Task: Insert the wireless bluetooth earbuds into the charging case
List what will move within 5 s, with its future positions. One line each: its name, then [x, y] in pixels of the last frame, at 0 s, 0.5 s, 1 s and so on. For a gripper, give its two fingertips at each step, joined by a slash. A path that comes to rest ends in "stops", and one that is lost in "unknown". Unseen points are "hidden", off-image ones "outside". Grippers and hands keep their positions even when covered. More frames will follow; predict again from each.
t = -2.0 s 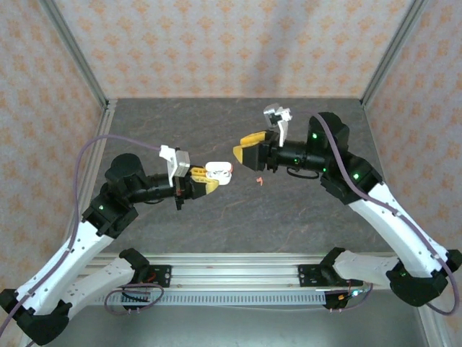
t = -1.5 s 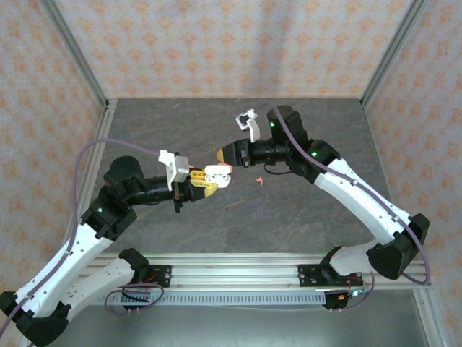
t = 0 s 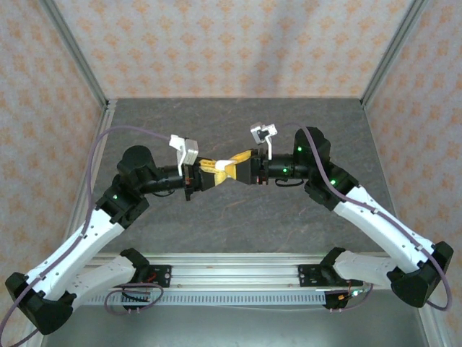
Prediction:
white charging case: [225, 166] [225, 163] [238, 142] [249, 141] [250, 145] [249, 148] stops
pink charging case: hidden hidden [224, 168] [224, 168] [224, 168] [224, 168] [224, 168] hidden [232, 177] hidden hidden
robot's left gripper: [225, 169]/[225, 171] [226, 167]/[227, 169] [219, 148]/[229, 165] [190, 141]/[213, 153] [185, 149]/[209, 156] [192, 156]/[217, 159] [215, 165]/[235, 167] [218, 170]/[231, 171] [221, 173]/[228, 176] [222, 168]/[230, 174] [228, 166]/[239, 177]
robot's right gripper: [226, 169]/[229, 163] [225, 165]/[226, 162] [232, 144]/[234, 143] [251, 134]/[255, 136] [247, 145]/[254, 147] [254, 151]/[265, 154] [259, 158]/[271, 163] [259, 156]/[270, 161] [256, 155]/[266, 162] [250, 157]/[260, 163] [258, 168]/[270, 174]

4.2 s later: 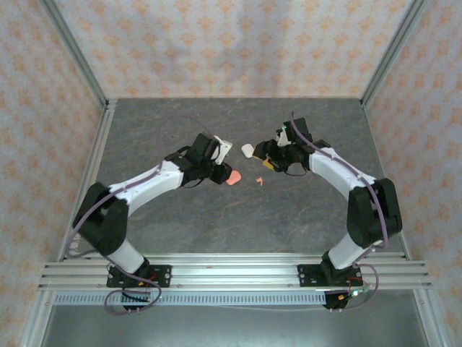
pink charging case: [232, 177] hidden hidden hidden [235, 178] [235, 172] [234, 170] [231, 169] [227, 152] [225, 132] [224, 129]
robot's left gripper: [225, 169]/[229, 172] [223, 172]/[234, 181] [225, 173]/[236, 184] [226, 176]/[234, 185] [227, 179]/[231, 184] [227, 172]/[232, 178] [228, 172]/[232, 178] [226, 173]/[230, 179] [204, 148]/[220, 158] [211, 134]/[218, 132] [216, 128]/[219, 127]
robot's right gripper: [254, 155]/[263, 163] [251, 158]/[262, 163] [265, 170]/[276, 176] [266, 168]/[277, 175] [266, 170]/[277, 178] [252, 166]/[260, 175] [235, 164]/[244, 171] [237, 171]/[237, 171] [233, 154]/[234, 155] [230, 131]/[231, 132] [229, 130]/[229, 130]

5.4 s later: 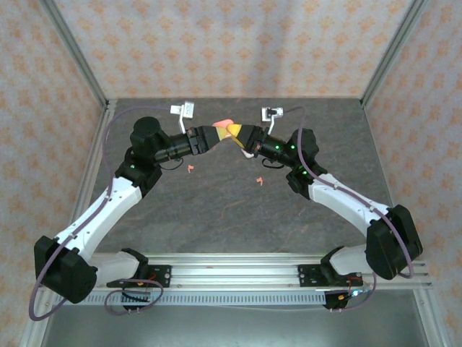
pink charging case: [224, 129] [223, 131] [217, 137] [214, 158] [211, 166] [212, 167] [206, 169] [194, 175] [192, 179] [191, 182] [189, 184]
robot's left gripper: [222, 132]/[226, 131] [225, 132]/[225, 132] [217, 140]/[217, 141] [209, 161]/[210, 163] [210, 167]/[211, 170] [211, 172]/[212, 174] [205, 173]/[206, 176] [193, 179]/[194, 181] [191, 185]/[192, 187] [191, 187]/[192, 189] [188, 189]/[190, 191]
robot's right gripper: [229, 130]/[229, 130] [230, 129]/[230, 129] [233, 133]/[237, 134] [225, 163]/[233, 156] [217, 166]/[227, 157] [221, 153]/[234, 146] [240, 137]/[255, 137] [209, 146]/[222, 148] [189, 160]/[202, 162] [185, 162]/[198, 164] [186, 163]/[198, 164]

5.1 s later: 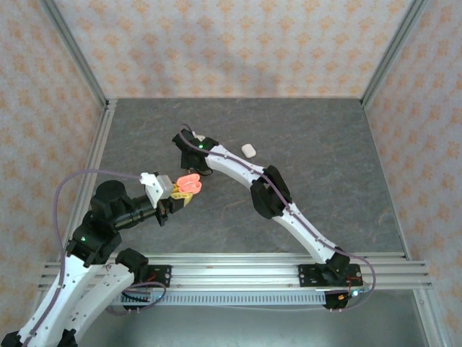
pink earbud: [191, 168] hidden [238, 181] [241, 183] [241, 181] [241, 181] hidden hidden [239, 181] stops
robot's right gripper: [187, 164]/[198, 165] [200, 170]/[208, 171] [236, 179]/[245, 180] [234, 188]/[246, 191] [243, 172]/[247, 173] [244, 178]/[247, 178] [237, 189]/[240, 190] [238, 180]/[244, 182] [236, 175]/[245, 179] [236, 178]/[244, 181] [237, 180]/[241, 181]

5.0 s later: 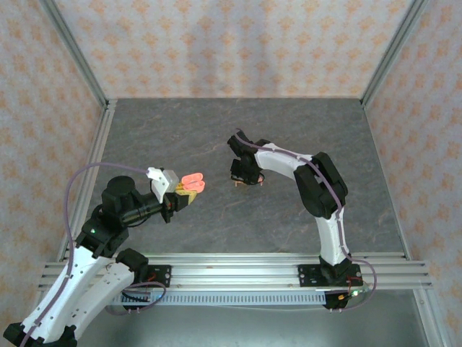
pink charging case: [193, 184] [192, 184] [193, 184] [195, 179] [200, 172] [205, 167] [209, 162] [208, 162] [200, 169] [193, 175] [192, 176]
pink earbud: [237, 182] [238, 178] hidden hidden hidden hidden hidden [238, 157] [240, 180] [243, 200] [246, 204]
robot's left gripper: [192, 188]/[194, 190] [192, 189]/[194, 191] [193, 189]/[194, 191] [195, 184]/[196, 186] [201, 177]/[203, 179] [208, 170]/[210, 172] [212, 167]/[214, 169] [207, 166]/[209, 168] [197, 177]/[199, 179] [193, 181]/[195, 182] [192, 182]/[194, 183]
robot's right gripper: [237, 180]/[241, 181] [240, 174]/[243, 175] [245, 149]/[249, 150] [255, 141]/[257, 142] [259, 138]/[261, 138] [250, 144]/[252, 144] [239, 145]/[242, 145] [248, 144]/[251, 144] [241, 177]/[243, 178] [241, 195]/[244, 196] [240, 197]/[251, 198]

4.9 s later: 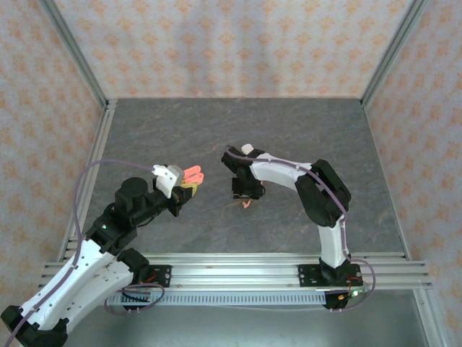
robot's right gripper: [240, 198]/[250, 198] [239, 195]/[250, 196] [246, 195]/[249, 195] [254, 202]/[256, 202] [249, 199]/[251, 199] [244, 197]/[245, 196] [253, 207]/[254, 207] [247, 205]/[249, 205] [237, 202]/[249, 198] [237, 205]/[246, 200] [240, 207]/[246, 203]

